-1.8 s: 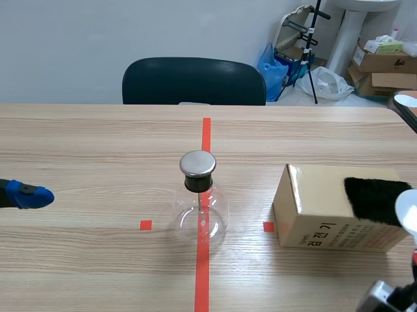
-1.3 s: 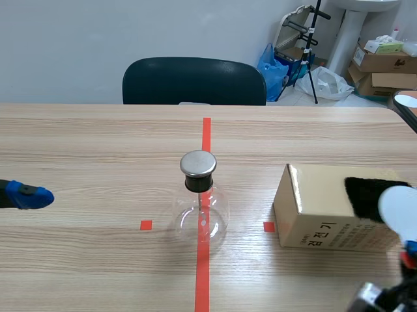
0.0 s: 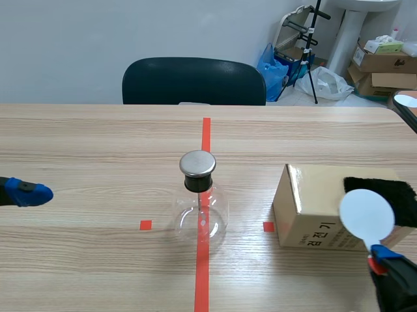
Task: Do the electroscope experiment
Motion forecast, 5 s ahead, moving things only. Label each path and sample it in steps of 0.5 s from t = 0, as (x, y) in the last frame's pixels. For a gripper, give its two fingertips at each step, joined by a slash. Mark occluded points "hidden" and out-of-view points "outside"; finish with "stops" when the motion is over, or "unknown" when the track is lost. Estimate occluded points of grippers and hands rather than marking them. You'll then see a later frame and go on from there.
white round paddle: (367, 220) (406, 222) (403, 222) (403, 224) (397, 223) (380, 219) (384, 207) (359, 166) (322, 141) (287, 138) (275, 141)
robot's left gripper: (48, 200)/outside (48, 200)/outside (48, 200)/outside (48, 200)/outside (48, 199)/outside (48, 200)/outside (48, 200)/outside (48, 200)/outside (88, 227)/(88, 227) (141, 237)/(141, 237) (147, 217)/(147, 217)
robot's right gripper: (374, 258)/(375, 257) (397, 260)/(398, 259) (407, 262)/(408, 262) (372, 259)/(372, 258) (399, 261)/(400, 260) (384, 258)/(385, 257) (387, 252)/(387, 251) (372, 181)/(372, 181) (322, 164)/(323, 163) (290, 166)/(291, 165) (280, 169)/(280, 169)

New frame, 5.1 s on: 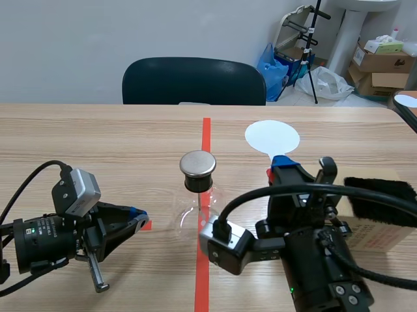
white round paddle: (273, 141) (273, 153) (272, 153) (272, 153) (272, 153) (272, 153) (272, 153) (272, 153) (272, 153) (249, 151) (210, 160)
robot's right gripper: (277, 169)/(278, 168) (278, 180)/(278, 179) (276, 180)/(276, 179) (276, 180)/(276, 179) (276, 180)/(276, 179) (276, 180)/(276, 179) (276, 180)/(276, 179) (276, 180)/(276, 179) (276, 180)/(277, 179) (260, 174)/(260, 173) (220, 188)/(220, 187)

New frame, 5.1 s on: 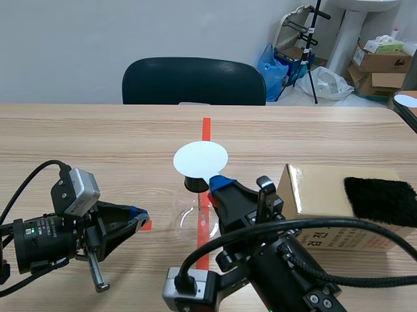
white round paddle: (202, 162) (202, 162) (215, 160) (247, 153) (280, 146) (294, 143) (264, 147) (223, 156) (197, 165) (197, 165) (215, 158)
robot's right gripper: (217, 189)/(217, 189) (217, 189)/(217, 189) (217, 189)/(217, 189) (229, 184)/(229, 183) (279, 171)/(280, 170) (298, 169)/(298, 169) (275, 171)/(276, 171) (224, 186)/(224, 185) (212, 192)/(212, 191) (212, 192)/(212, 191) (223, 186)/(223, 186)

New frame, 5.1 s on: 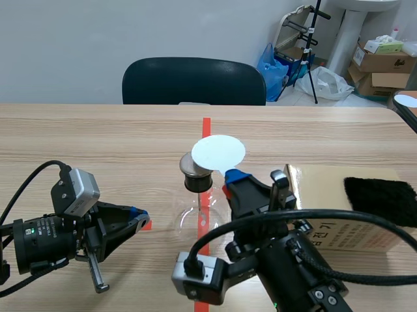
white round paddle: (220, 156) (274, 144) (294, 143) (296, 143) (296, 143) (296, 143) (296, 143) (296, 143) (296, 143) (289, 144) (253, 148)
robot's right gripper: (231, 183)/(231, 182) (277, 171)/(278, 170) (298, 169)/(298, 169) (298, 169)/(298, 169) (298, 169)/(298, 169) (298, 169)/(298, 169) (298, 169)/(298, 169) (298, 169)/(298, 169) (298, 169)/(298, 169) (298, 169)/(298, 169) (268, 173)/(268, 172)

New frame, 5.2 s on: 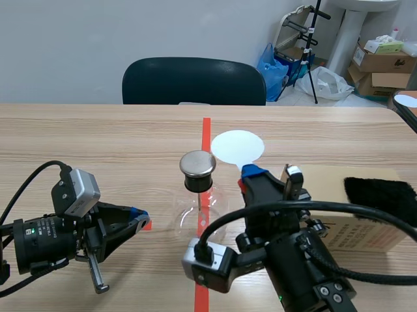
white round paddle: (238, 150) (224, 155) (209, 160) (201, 163) (201, 163) (201, 163) (201, 163) (201, 163) (201, 163) (203, 162) (205, 162)
robot's right gripper: (248, 177)/(248, 177) (217, 189)/(217, 189) (216, 190)/(216, 189) (216, 190)/(216, 189) (216, 190)/(216, 189) (216, 190)/(216, 189) (216, 190)/(216, 189) (216, 190)/(216, 189) (216, 190)/(216, 189) (216, 190)/(216, 189) (219, 188)/(219, 187)

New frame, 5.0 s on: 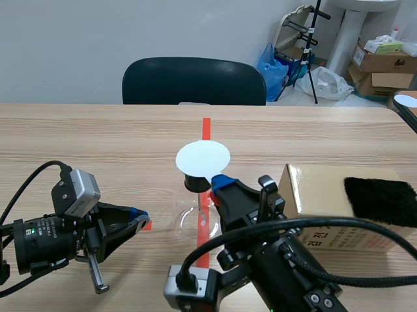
white round paddle: (205, 162) (257, 148) (292, 143) (275, 147) (232, 154) (205, 161) (199, 164) (213, 161) (250, 154) (286, 147) (308, 143)
robot's right gripper: (219, 188)/(219, 187) (268, 172)/(268, 172) (299, 169)/(300, 169) (287, 170)/(287, 169) (241, 179)/(241, 179) (215, 190)/(215, 190) (214, 190)/(214, 190) (214, 190)/(214, 190) (246, 178)/(246, 177) (295, 169)/(295, 169) (306, 169)/(306, 168)

